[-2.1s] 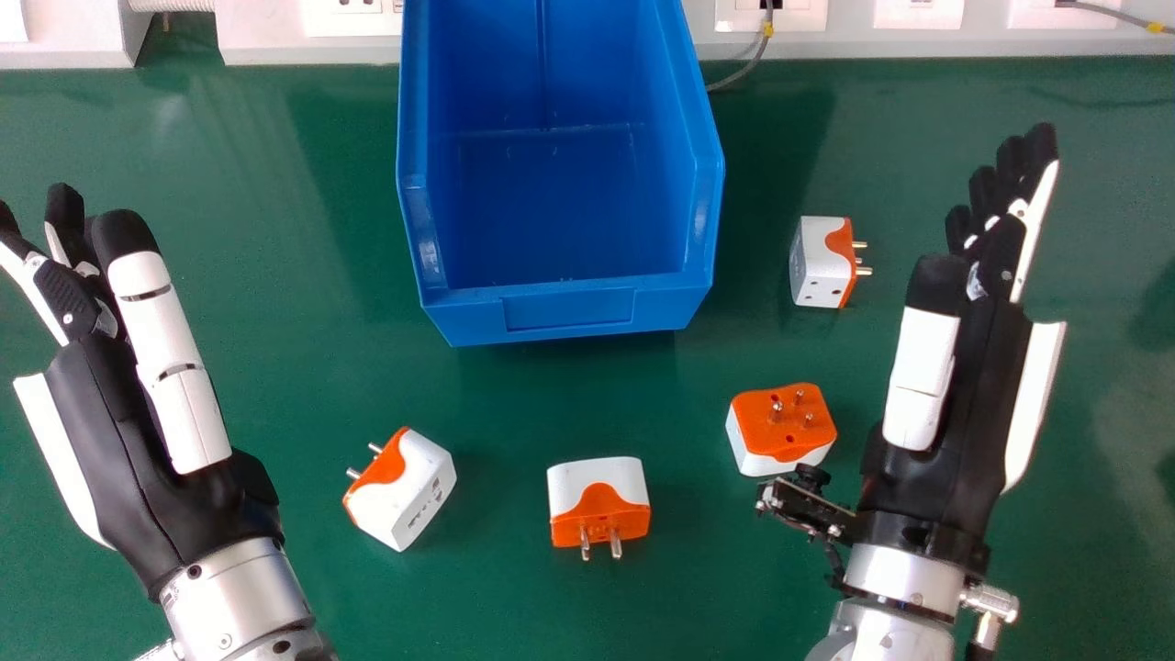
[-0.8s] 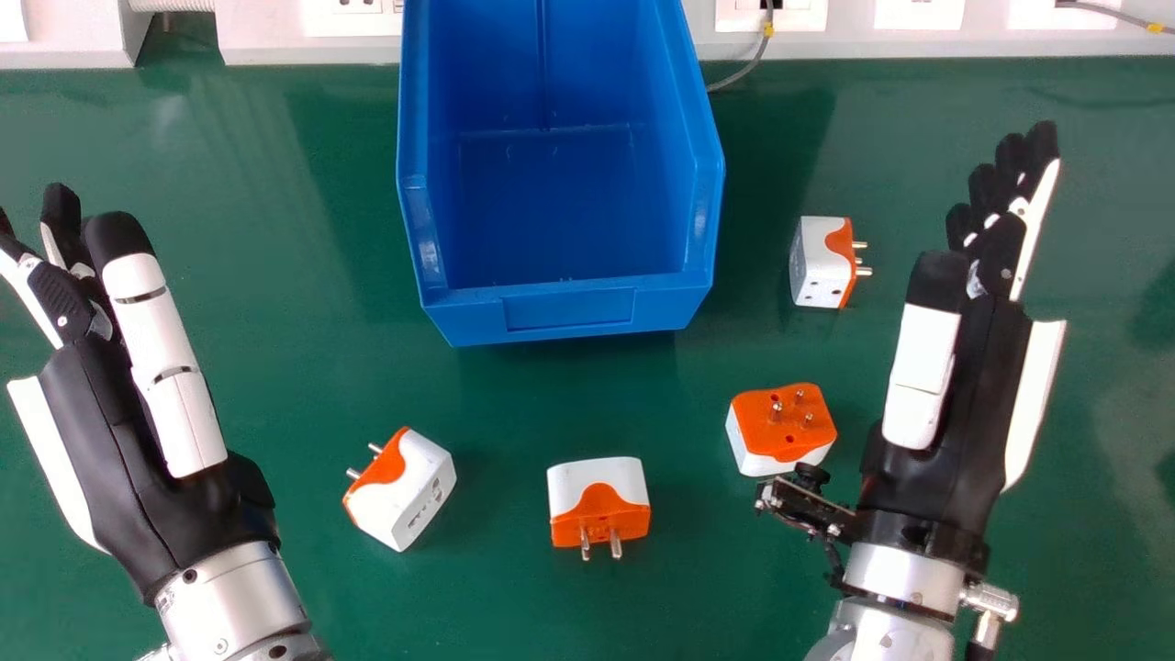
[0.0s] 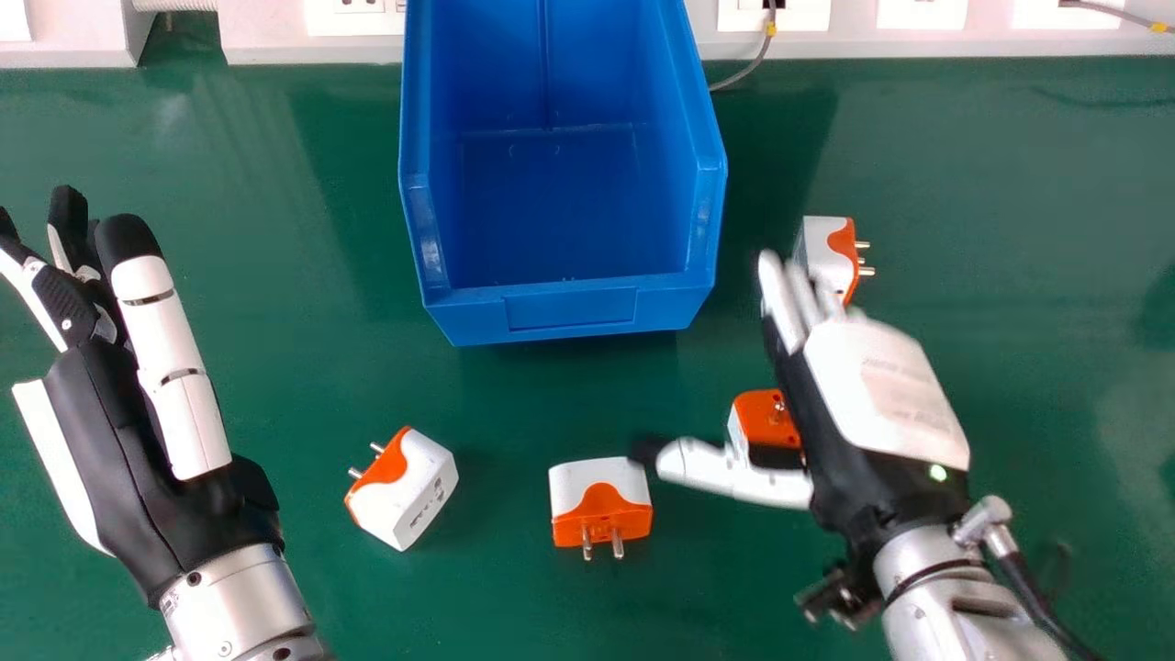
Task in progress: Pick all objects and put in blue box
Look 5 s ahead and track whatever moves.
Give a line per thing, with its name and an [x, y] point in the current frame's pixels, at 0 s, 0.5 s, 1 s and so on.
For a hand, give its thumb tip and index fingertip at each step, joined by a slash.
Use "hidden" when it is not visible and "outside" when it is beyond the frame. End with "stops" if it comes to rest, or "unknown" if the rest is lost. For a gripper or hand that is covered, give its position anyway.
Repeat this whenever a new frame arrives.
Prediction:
white and orange plug adapter: [780, 428] [780, 428] [780, 428] [780, 428] [780, 428] [778, 430] [770, 413] [751, 302] [650, 232] [562, 168] [543, 170]
left robot hand: [121, 222]/[66, 191] [121, 222]/[66, 191] [125, 220]/[72, 187] [131, 207]/[79, 170] [126, 205]/[72, 170] [129, 204]/[74, 169] [129, 204]/[76, 167] [128, 204]/[78, 168] [127, 207]/[82, 172] [132, 195]/[91, 158] [132, 185]/[90, 149]
right robot hand: [635, 450]/[764, 253] [679, 538]/[778, 332] [694, 527]/[771, 301] [717, 527]/[722, 316] [723, 518]/[714, 344] [721, 488]/[723, 372] [718, 456]/[733, 361] [691, 357]/[717, 244] [585, 298]/[603, 163] [514, 222]/[513, 83] [532, 195]/[514, 29]

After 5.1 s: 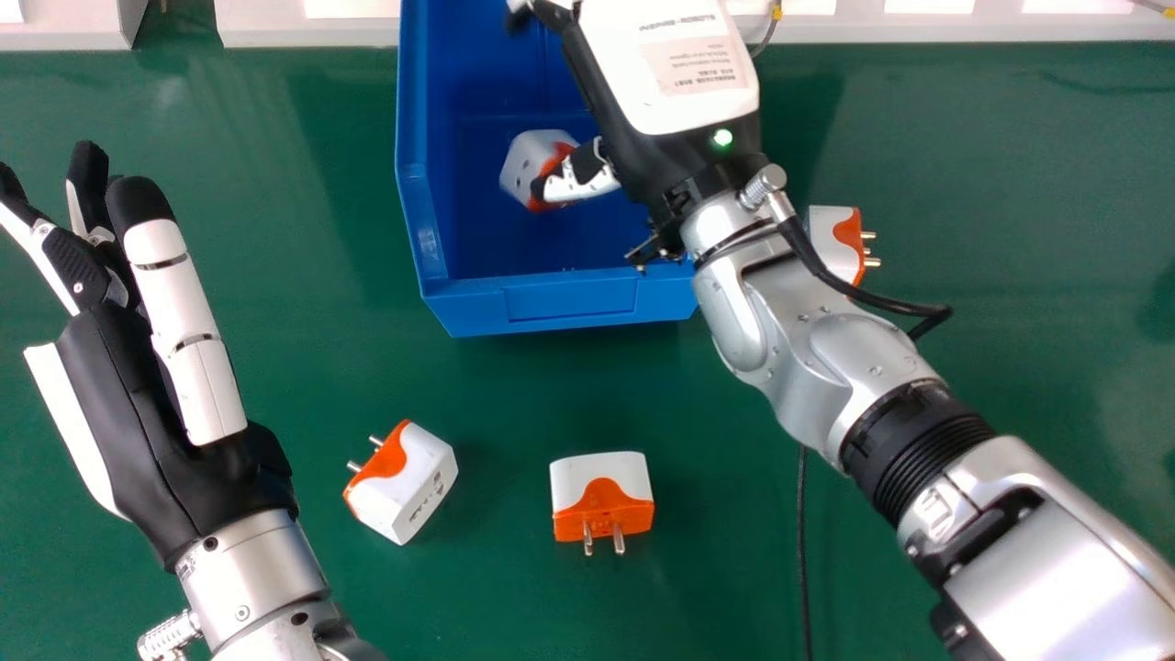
white and orange plug adapter: [540, 171] [535, 181] [531, 192] stops
white and orange plug adapter: [599, 503] [599, 503] [599, 503] [599, 498] [600, 491] [600, 483] [600, 402] [599, 320] [598, 222] [591, 147] [586, 183]
right robot hand: [536, 189]/[514, 18] [551, 374]/[529, 158] [567, 559]/[545, 298] [572, 614]/[550, 370] [571, 580]/[547, 397] [569, 547]/[545, 424] [554, 467]/[549, 339] [539, 386]/[553, 254] [525, 288]/[554, 151] [525, 209]/[547, 81] [537, 243]/[543, 135]

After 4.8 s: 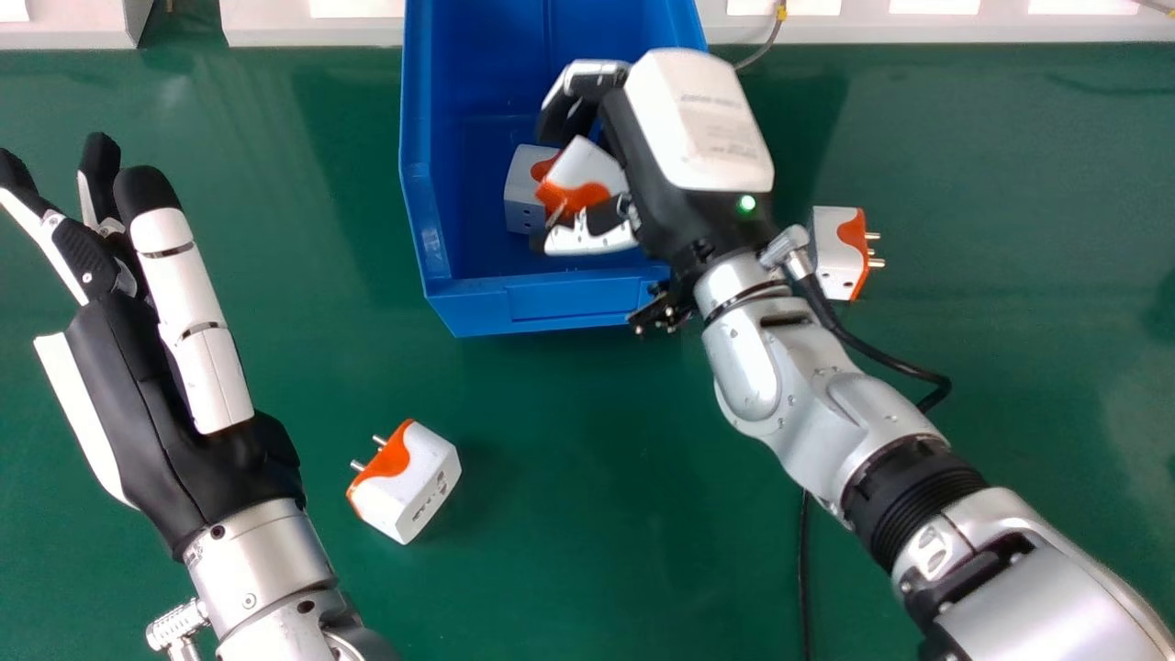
white and orange plug adapter: [536, 191] [536, 191] [525, 169] stops
white and orange plug adapter: [586, 182] [586, 185] [608, 162] hidden [611, 169] stops
white and orange plug adapter: [402, 481] [402, 481] [402, 481] [402, 481] [404, 487] [373, 462] [385, 443] [402, 474] [419, 505] stops
left robot hand: [141, 174]/[101, 138] [141, 171]/[101, 132] [143, 180]/[106, 141] [152, 198]/[112, 163] [9, 202]/[0, 184] [56, 194]/[1, 174] [59, 191]/[7, 169] [63, 184]/[14, 161] [66, 176]/[20, 152] [68, 180]/[24, 156] [72, 185]/[27, 162]
right robot hand: [534, 242]/[547, 134] [542, 244]/[538, 136] [494, 187]/[547, 0] [457, 386]/[503, 7] [446, 659]/[316, 428] [443, 648]/[290, 448] [459, 593]/[314, 460] [416, 581]/[312, 476] [373, 569]/[310, 492] [338, 558]/[281, 476] [332, 512]/[277, 424]

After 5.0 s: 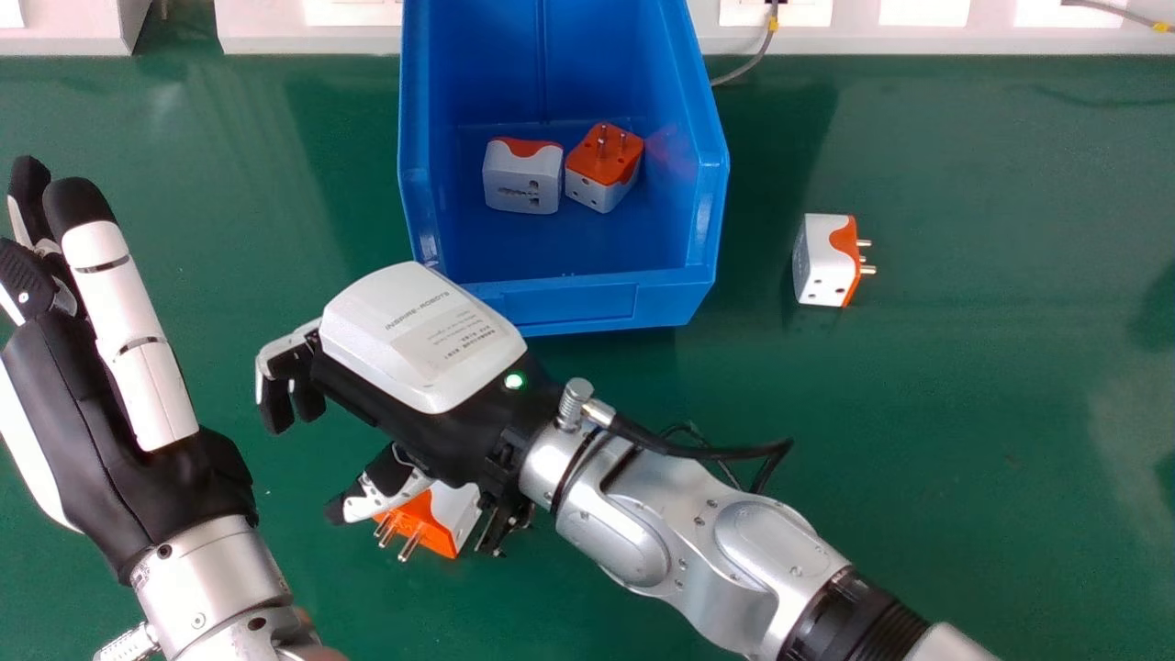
white and orange plug adapter: [523, 176] [523, 176] [521, 179] [512, 190] [503, 195] [495, 196] [490, 196] hidden hidden hidden hidden
white and orange plug adapter: [604, 169] [604, 169] [602, 171] [591, 180] [582, 185] [574, 185] [572, 183] [588, 172] [604, 162] stops
white and orange plug adapter: [428, 507] [413, 490] [401, 493] [387, 513] [381, 517] [389, 521] [408, 494] [474, 328] [540, 162] [565, 179] [590, 196]
white and orange plug adapter: [830, 261] [830, 261] [827, 262] [815, 267] [804, 268] [796, 268] [795, 265] [813, 261] [832, 257] stops
left robot hand: [72, 185]/[27, 162] [72, 187]/[29, 163] [73, 187]/[31, 163] [82, 187]/[39, 162] [85, 185]/[39, 161] [86, 184]/[41, 159] [86, 185]/[43, 159] [83, 190]/[44, 164] [81, 195]/[46, 169] [87, 187]/[52, 159] [93, 180]/[58, 149]
right robot hand: [332, 512]/[277, 424] [458, 589]/[357, 439] [475, 640]/[333, 427] [463, 639]/[286, 440] [452, 640]/[280, 476] [437, 635]/[329, 523] [434, 599]/[351, 486] [454, 427]/[417, 298] [474, 255]/[483, 110] [486, 234]/[499, 73] [499, 212]/[516, 37]

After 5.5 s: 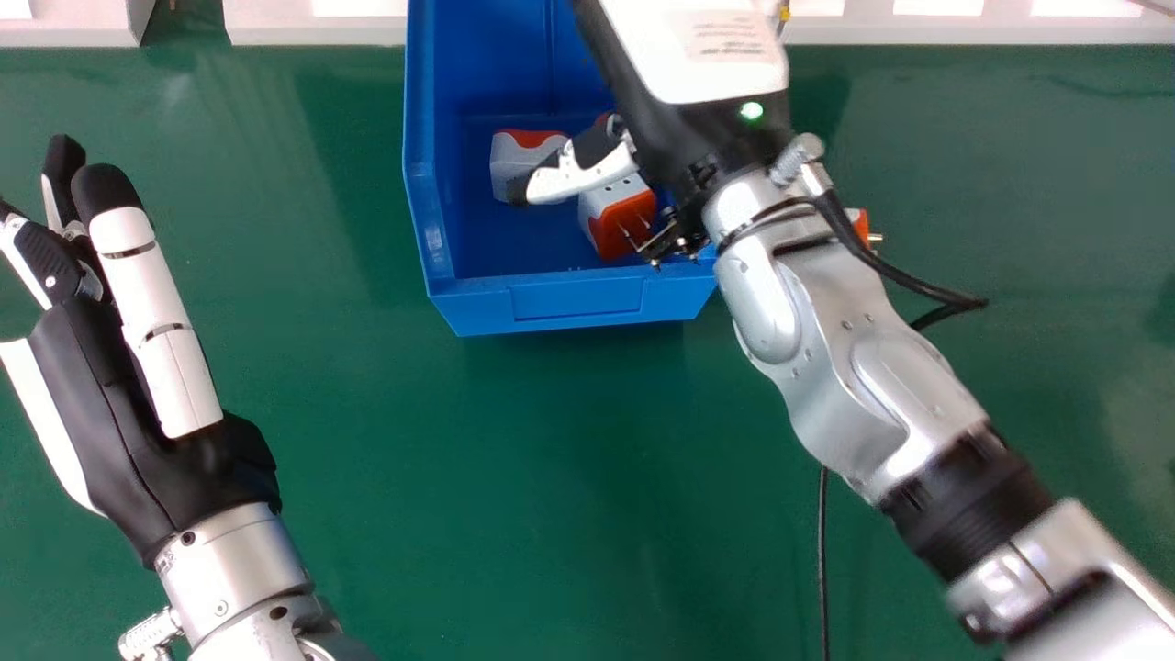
white and orange plug adapter: [834, 253] [834, 253] [834, 253] [831, 257] [824, 283] [837, 330] [846, 329] [846, 329] [844, 329] [845, 332] [846, 318]
right robot hand: [512, 191]/[532, 0] [699, 197]/[762, 0] [772, 313]/[820, 103] [774, 378]/[782, 214] [759, 351]/[763, 260] [746, 331]/[754, 260] [738, 259]/[751, 176] [783, 331]/[803, 157] [804, 407]/[827, 207] [807, 428]/[834, 243] [801, 382]/[827, 255]

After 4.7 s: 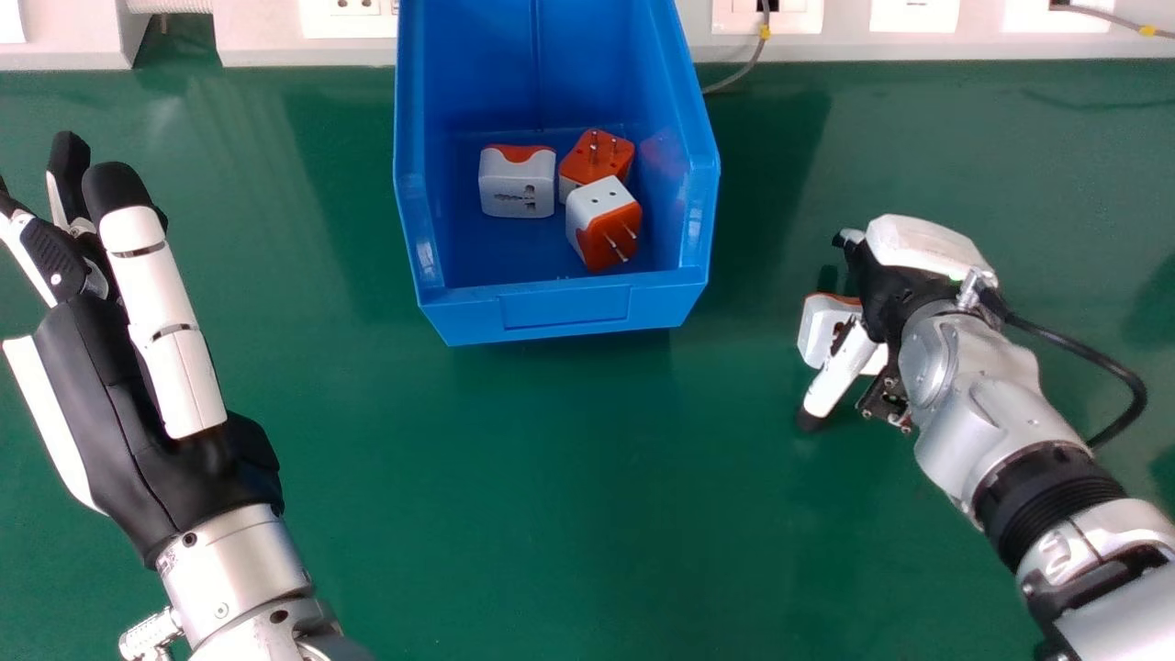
white and orange plug adapter: [846, 334] [846, 307] [804, 153] [762, 0] [527, 70] [525, 177] [503, 229] [514, 234] [526, 239] stops
left robot hand: [110, 169]/[68, 136] [112, 171]/[72, 138] [115, 172]/[77, 139] [117, 173]/[83, 140] [110, 163]/[81, 130] [111, 159]/[84, 126] [110, 158]/[77, 125] [126, 179]/[98, 145] [141, 200]/[118, 166] [162, 222]/[141, 188] [180, 235]/[158, 202]
right robot hand: [808, 420]/[837, 241] [797, 356]/[821, 264] [738, 205]/[773, 132] [679, 53]/[725, 0] [476, 158]/[470, 9] [516, 219]/[499, 59] [531, 220]/[514, 0] [630, 229]/[651, 47] [730, 239]/[788, 95] [803, 251]/[874, 150] [822, 261]/[879, 191]

